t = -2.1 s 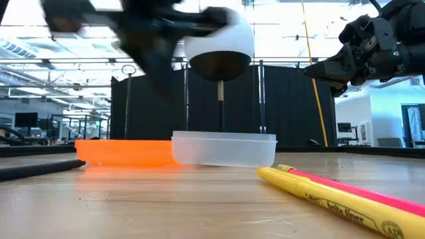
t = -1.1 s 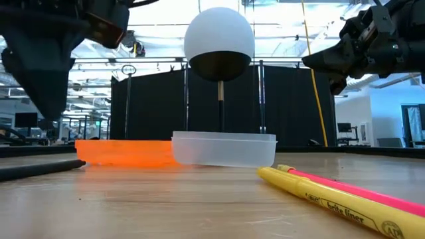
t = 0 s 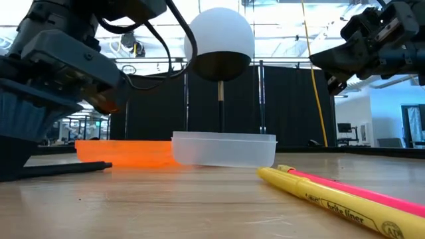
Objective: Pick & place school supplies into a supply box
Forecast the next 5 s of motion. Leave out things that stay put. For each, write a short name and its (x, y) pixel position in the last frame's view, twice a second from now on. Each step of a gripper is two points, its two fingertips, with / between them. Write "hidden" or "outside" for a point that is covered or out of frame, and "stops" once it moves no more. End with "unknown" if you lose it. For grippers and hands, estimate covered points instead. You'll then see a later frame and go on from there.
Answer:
black pen: (52, 170) (121, 78) hidden hidden hidden hidden hidden hidden hidden hidden hidden
robot's left gripper: outside (84, 93)/(86, 91) (208, 81)/(208, 81) (206, 113)/(206, 113) (185, 101)/(186, 101) (152, 28)/(152, 27) (111, 34)/(111, 34) (94, 67)/(94, 67) (113, 66)/(113, 65) (113, 61)/(113, 60) (113, 61)/(113, 59)
robot's right gripper: (315, 65)/(315, 65) (315, 64)/(315, 64) (314, 61)/(314, 61) (318, 84)/(318, 84) (339, 51)/(339, 51) (343, 54)/(343, 54) outside (341, 5)/(341, 5) outside outside outside

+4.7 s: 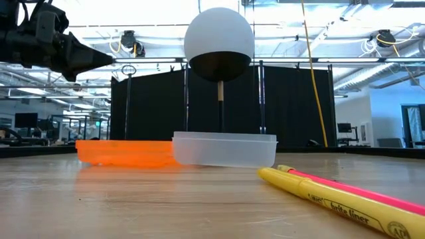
black pen: hidden hidden hidden hidden hidden hidden hidden hidden (390, 135) (305, 98) (248, 75)
robot's left gripper: (113, 60)/(113, 59) (113, 62)/(113, 60) (113, 64)/(113, 62) (113, 64)/(113, 62) (113, 64)/(113, 62) (113, 62)/(112, 61) (113, 64)/(112, 63) (112, 68)/(112, 66) (111, 74)/(111, 72) (109, 72)/(109, 70) (109, 72)/(108, 69)
robot's right gripper: outside outside outside outside outside outside outside outside (401, 141)/(396, 140) (291, 71)/(288, 71) (222, 74)/(220, 73)

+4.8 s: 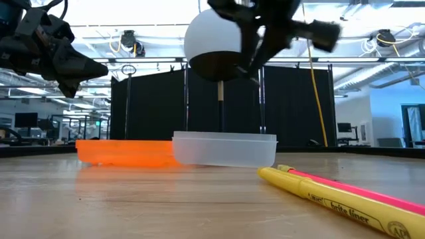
robot's left gripper: (109, 72)/(108, 70) (110, 73)/(110, 71) (111, 71)/(110, 70) (110, 74)/(109, 72) (110, 80)/(110, 79) (110, 85)/(110, 84) (110, 84)/(110, 83) (108, 91)/(108, 90) (108, 91)/(109, 89) (108, 91)/(108, 90) (109, 87)/(109, 86)
robot's right gripper: (243, 73)/(241, 71) (208, 91)/(206, 89) (218, 148)/(215, 147) (222, 142)/(210, 137) (212, 44)/(205, 44) outside outside (306, 57)/(306, 57) (302, 67)/(302, 67) (288, 36)/(288, 36) (265, 18)/(265, 18)

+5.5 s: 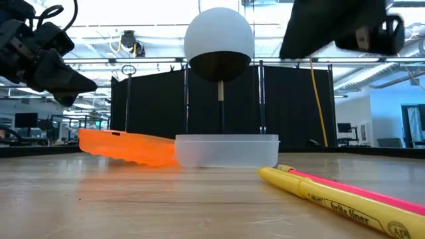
pink pencil: (356, 191) (356, 191) (356, 191) (356, 191) (356, 191) (356, 191) (357, 182) (357, 177) (353, 154) (315, 111) (245, 85)
robot's left gripper: (98, 88)/(96, 86) (103, 82)/(101, 81) (104, 81)/(103, 79) (104, 82)/(102, 80) (103, 85)/(101, 83) (103, 86)/(101, 84) (103, 86)/(101, 84) (103, 85)/(101, 84) (103, 86)/(101, 84) (100, 85)/(98, 83) (101, 83)/(99, 81)
robot's right gripper: (277, 45)/(277, 45) (300, 121)/(309, 126) (274, 127)/(297, 140) (263, 123)/(287, 139) (275, 148)/(297, 157) (295, 202)/(317, 205) (347, 213)/(355, 210) (327, 206)/(330, 204) (300, 166)/(301, 166) (247, 83)/(247, 84) (219, 74)/(220, 74)

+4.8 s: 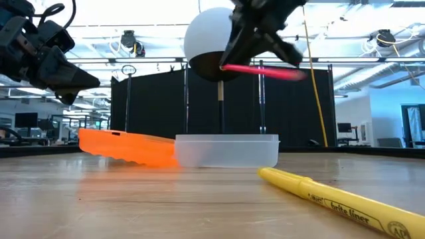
pink pencil: (263, 71) (217, 107) (239, 131) (248, 137) (248, 139) hidden hidden hidden hidden hidden hidden
robot's left gripper: (100, 84)/(99, 82) (101, 82)/(100, 80) (104, 70)/(103, 68) (104, 70)/(102, 68) (104, 70)/(102, 68) (104, 70)/(102, 68) (104, 71)/(102, 69) (92, 83)/(89, 81) (98, 101)/(97, 100) (103, 110)/(103, 108) (145, 59)/(144, 58)
robot's right gripper: (222, 60)/(223, 61) (212, 89)/(213, 90) (232, 118)/(233, 119) (242, 128)/(244, 129) (238, 128)/(248, 135) (233, 123)/(247, 133) (238, 47)/(244, 58) (269, 73)/(269, 74) (305, 47)/(305, 47) (318, 44)/(318, 44) (320, 31)/(320, 31)

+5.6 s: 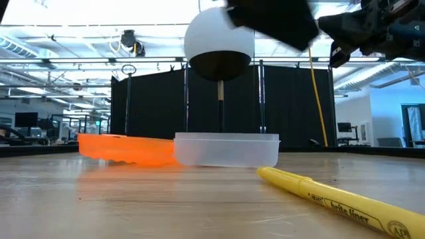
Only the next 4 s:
yellow highlighter: (345, 204) (345, 204) (345, 204) (345, 204) (345, 204) (316, 210) (282, 202) (220, 182) (201, 180)
robot's left gripper: (307, 42)/(315, 30) (360, 82)/(331, 92) (385, 115)/(331, 149) (380, 165)/(315, 211) (346, 234)/outside outside (250, 226)/(245, 228) (247, 160)/(243, 161) (206, 90)/(205, 90)
robot's right gripper: (322, 27)/(322, 27) (322, 24)/(322, 24) (322, 24)/(322, 24) (322, 24)/(322, 24) (322, 26)/(322, 26) (322, 27)/(322, 27) (322, 29)/(322, 29) (322, 30)/(322, 30) (319, 47)/(319, 47)

